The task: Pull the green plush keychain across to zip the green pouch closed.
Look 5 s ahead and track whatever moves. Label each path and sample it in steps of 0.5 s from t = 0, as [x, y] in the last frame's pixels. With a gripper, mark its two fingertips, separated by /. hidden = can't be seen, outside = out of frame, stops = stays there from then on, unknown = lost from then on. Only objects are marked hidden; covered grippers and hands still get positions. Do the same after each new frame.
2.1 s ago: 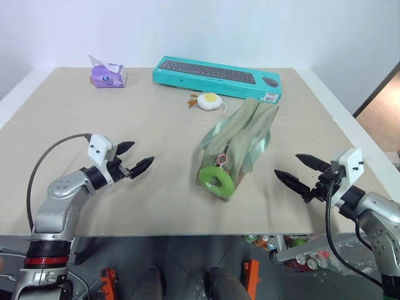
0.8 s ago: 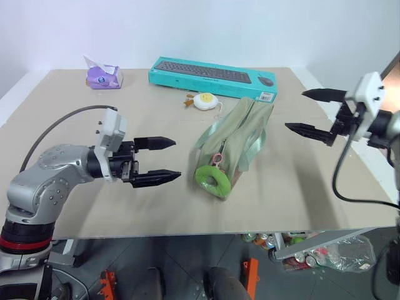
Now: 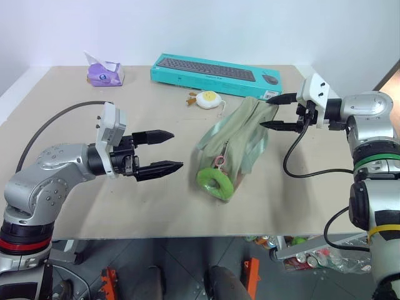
green zip pouch: [235, 145] [234, 144] [233, 138] [228, 140] [232, 142] [236, 144] [242, 144] [243, 145] [244, 144] [241, 142] [236, 145]
green plush ring keychain: [215, 182] [209, 175] [189, 160] [185, 162] [185, 159] [186, 155] [189, 153] [190, 153] [190, 150] [185, 140] [181, 137]
left gripper: [174, 136]/[184, 164] [173, 130]/[184, 157] [174, 130]/[184, 156] [172, 129]/[182, 155] [173, 128]/[183, 155] [176, 127]/[186, 154] [176, 128]/[186, 155] [176, 129]/[186, 155] [176, 128]/[186, 155] [177, 125]/[186, 152] [166, 116]/[180, 139]
right gripper: [266, 101]/[259, 124] [266, 111]/[264, 117] [274, 115]/[272, 121] [271, 130]/[268, 137] [273, 130]/[268, 139] [274, 123]/[266, 136] [287, 108]/[274, 134] [294, 115]/[283, 136] [291, 125]/[283, 134] [287, 131]/[280, 137] [281, 136]/[274, 142]

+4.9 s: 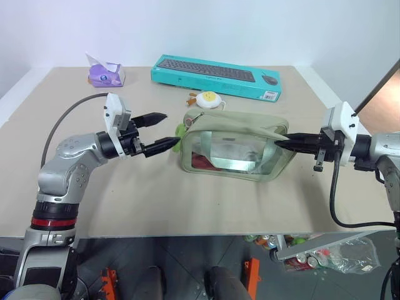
green plush ring keychain: [181, 137] [181, 137] [181, 136] [183, 131] [206, 86] [234, 88] [229, 113] [222, 110] [215, 111] [211, 116] [211, 116]
left gripper: [168, 116]/[181, 138] [161, 122]/[175, 142] [176, 130]/[185, 147] [179, 138]/[182, 141] [196, 94]/[199, 97] [225, 94]/[227, 99] [218, 120]/[219, 126] [207, 119]/[208, 142] [193, 117]/[196, 144] [190, 117]/[196, 137] [191, 125]/[196, 135]

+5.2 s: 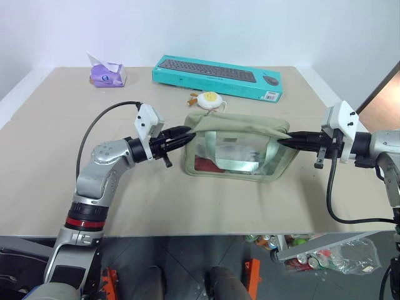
green zip pouch: [239, 147] [238, 147] [237, 148] [235, 151] [235, 155] [235, 157] [234, 155] [234, 153] stops
green plush ring keychain: [211, 116] [209, 116] [205, 117] [200, 119] hidden hidden [204, 124] [205, 121] [212, 118] [208, 121] [205, 124]
left gripper: [192, 128]/[196, 134] [191, 133]/[193, 136] [187, 137]/[189, 141] [184, 140]/[186, 144] [186, 138]/[188, 141] [187, 137]/[189, 141] [186, 136]/[188, 140] [186, 135]/[188, 138] [187, 132]/[189, 137] [189, 134]/[191, 138] [190, 136]/[192, 140]
right gripper: [284, 134]/[277, 141] [295, 113]/[282, 130] [281, 89]/[264, 113] [235, 88]/[228, 112] [212, 108]/[220, 132] [204, 109]/[210, 128] [201, 114]/[204, 120] [204, 110]/[205, 115] [216, 105]/[215, 112] [217, 97]/[212, 112] [212, 97]/[206, 116]

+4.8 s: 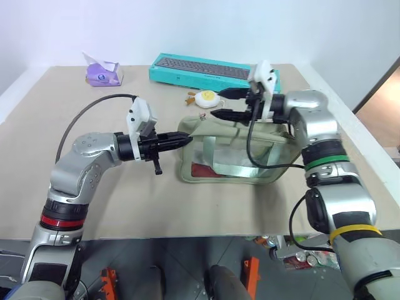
green zip pouch: [238, 150] [235, 154] [233, 156] [232, 158] [224, 159] [227, 156] [231, 152] [235, 148] [233, 141] [230, 134] [230, 133]
green plush ring keychain: [205, 124] hidden hidden hidden hidden hidden hidden [210, 111] [230, 100] [254, 92] [277, 100]
left gripper: [191, 134]/[193, 139] [188, 139]/[190, 142] [187, 139]/[189, 143] [188, 141]/[189, 144] [184, 138]/[186, 142] [185, 136]/[187, 140] [185, 134]/[187, 137] [186, 132]/[188, 135] [184, 128]/[186, 132] [181, 127]/[184, 131] [179, 127]/[182, 131]
right gripper: [217, 93]/[210, 112] [206, 103]/[200, 121] [198, 107]/[194, 127] [192, 118]/[203, 136] [183, 122]/[193, 136] [188, 119]/[193, 126] [199, 110]/[201, 116] [209, 101]/[209, 106] [232, 90]/[230, 96] [258, 82]/[255, 88] [281, 89]/[278, 94]

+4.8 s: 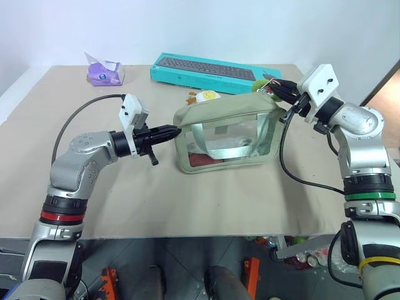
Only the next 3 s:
green zip pouch: [229, 132] [231, 134] [231, 139] [233, 141] [232, 144] [230, 147] [231, 148]
green plush ring keychain: [267, 91] [292, 112] [290, 150] hidden hidden [274, 171] [276, 172]
left gripper: [179, 127]/[182, 131] [179, 127]/[181, 131] [181, 124]/[183, 128] [178, 120]/[185, 129] [173, 111]/[187, 126] [158, 117]/[176, 137] [143, 141]/[161, 161]
right gripper: [272, 79]/[269, 85] [294, 103]/[291, 107] [289, 136]/[286, 142] [299, 127]/[287, 135] [311, 124]/[289, 135] [318, 139]/[288, 155] [311, 157]/[283, 177]

